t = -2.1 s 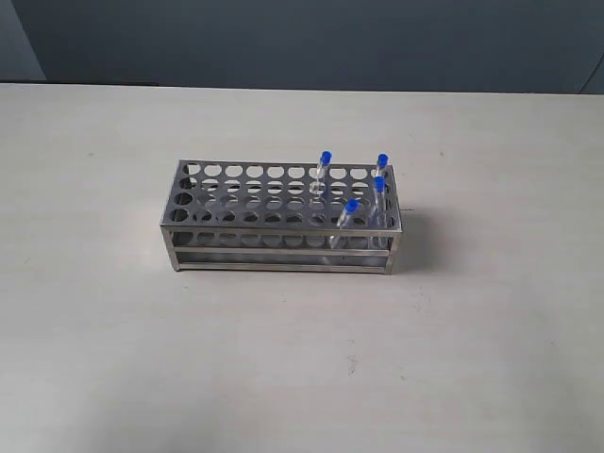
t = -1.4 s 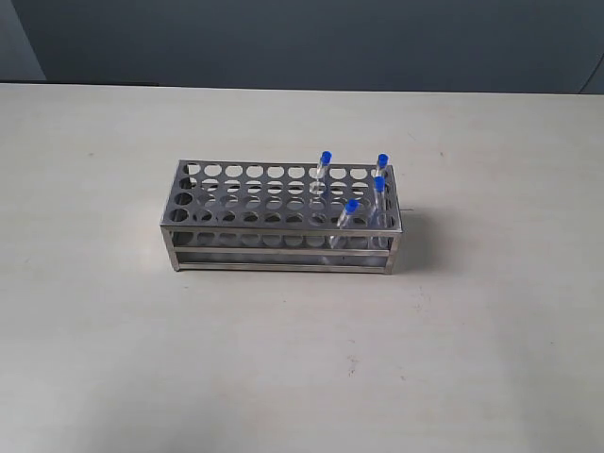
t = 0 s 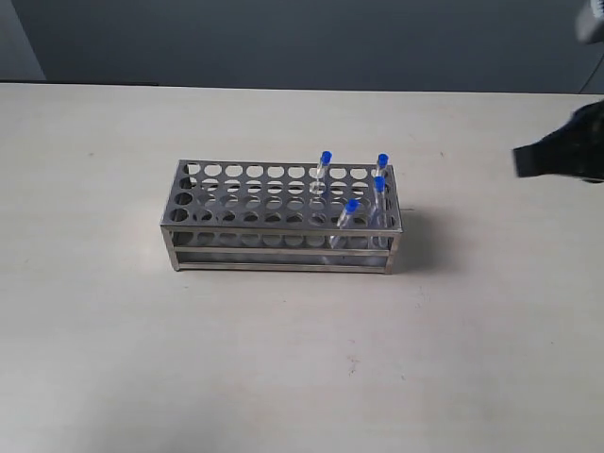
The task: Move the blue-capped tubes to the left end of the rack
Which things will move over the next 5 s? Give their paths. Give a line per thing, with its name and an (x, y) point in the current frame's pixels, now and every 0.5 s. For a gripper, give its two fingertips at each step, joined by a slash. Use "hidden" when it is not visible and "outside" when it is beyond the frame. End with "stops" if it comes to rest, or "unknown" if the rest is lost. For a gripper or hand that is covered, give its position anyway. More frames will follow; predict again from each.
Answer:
robot's right gripper: (564, 136)/(564, 136) (435, 139)/(459, 131) (387, 178)/(414, 166) (370, 186)/(396, 176) (363, 206)/(387, 196) (373, 194)/(373, 194) (383, 140)/(383, 140) (365, 192)/(389, 184) (372, 204)/(376, 202) (379, 183)/(379, 183) (362, 177)/(389, 164)

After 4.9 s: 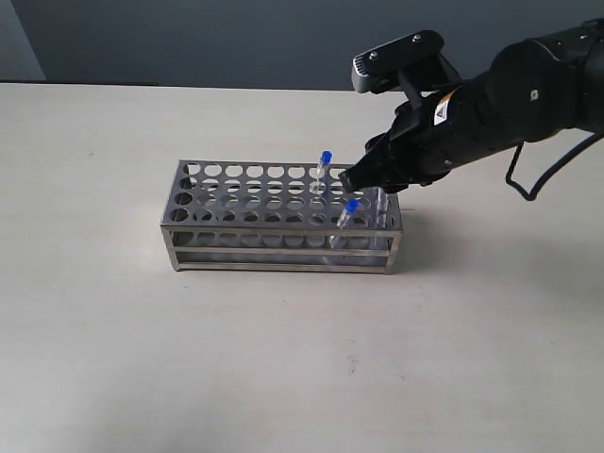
blue-capped clear tube: (380, 211) (380, 211) (381, 198) (381, 165) (294, 120) (195, 140) (182, 157) (190, 172) (195, 180) stops
robot's right gripper: (363, 178)/(393, 164) (361, 196)/(385, 184) (369, 192)/(380, 186) (375, 125)/(388, 119) (266, 67)/(278, 60) (162, 109)/(173, 103) (162, 120)/(172, 113) (173, 148)/(182, 141) (176, 160)/(189, 151) (178, 121)/(207, 105) (297, 129)/(324, 112)

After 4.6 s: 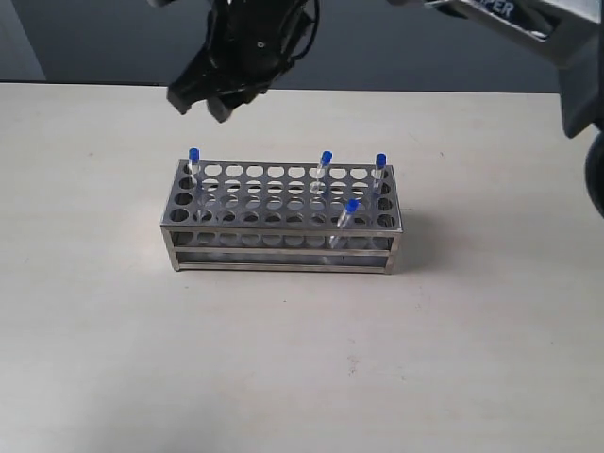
blue-capped clear tube: (319, 183) (319, 183) (319, 183) (318, 184) (316, 173) (316, 147) (278, 126) (198, 142) (185, 155) (190, 176) (184, 176)
robot's right gripper: (208, 119)/(236, 101) (303, 144)/(331, 129) (293, 163)/(321, 151) (312, 163)/(339, 151) (311, 175)/(321, 171) (311, 134)/(321, 129) (276, 113)/(287, 107) (180, 115)/(190, 108) (188, 148)/(197, 141) (181, 172)/(190, 165) (167, 164)/(177, 158)

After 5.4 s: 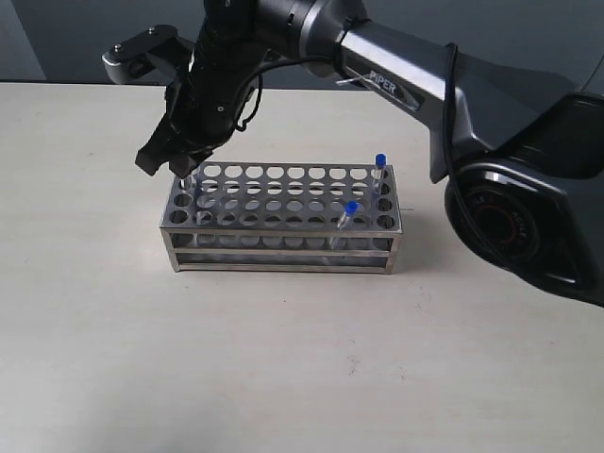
blue-capped clear tube: (340, 230) (340, 230) (340, 230) (340, 230) (340, 230) (340, 230) (340, 230) (340, 234) (343, 193) (289, 175) (199, 148)
robot's right gripper: (171, 175)/(180, 168) (170, 181)/(181, 172) (155, 181)/(186, 163) (196, 117)/(229, 98) (296, 180)/(313, 168) (339, 208)/(355, 194) (336, 224)/(352, 211) (338, 232)/(347, 224) (339, 187)/(349, 179) (292, 166)/(304, 159) (198, 139)/(210, 133)

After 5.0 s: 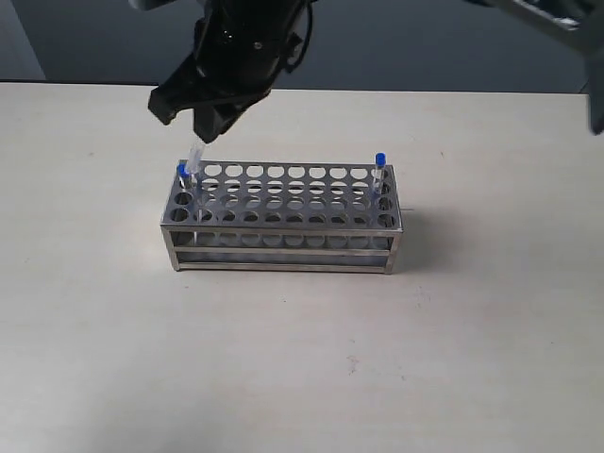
blue-capped clear tube: (199, 148) (171, 162) (176, 161) (184, 174) (190, 185) (186, 188) (182, 191) (177, 191) (176, 194) stops
robot's right gripper: (198, 139)/(210, 133) (169, 152)/(180, 145) (173, 151)/(185, 144) (185, 164)/(196, 157) (190, 185)/(201, 179) (183, 199)/(194, 192) (169, 174)/(180, 167) (159, 190)/(169, 183) (154, 194)/(164, 187) (157, 198)/(167, 190) (160, 197)/(170, 189)

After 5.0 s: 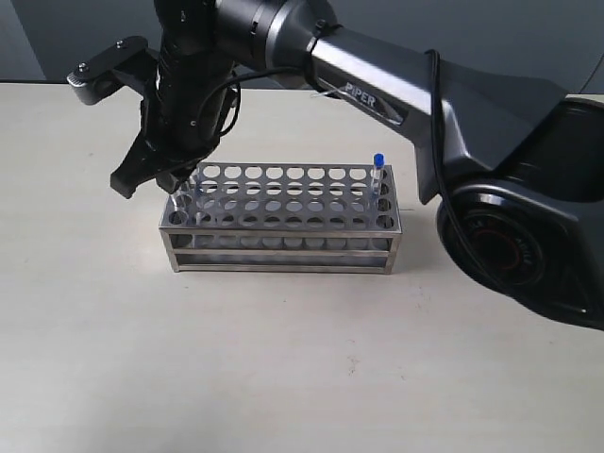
blue-capped clear tube: (177, 199) (181, 208) (183, 212) stops
blue-capped clear tube: (377, 185) (377, 185) (377, 185) (377, 185) (377, 185) (377, 185) (376, 185) (376, 186) (374, 176) (341, 140) (221, 162)
robot's right gripper: (160, 197)/(170, 189) (166, 215)/(175, 207) (156, 219)/(177, 202) (149, 207)/(171, 190) (140, 179)/(171, 158) (259, 106)/(290, 88) (352, 152)/(383, 137) (366, 173)/(386, 163) (370, 167)/(381, 162) (352, 115)/(364, 109) (218, 135)/(231, 129)

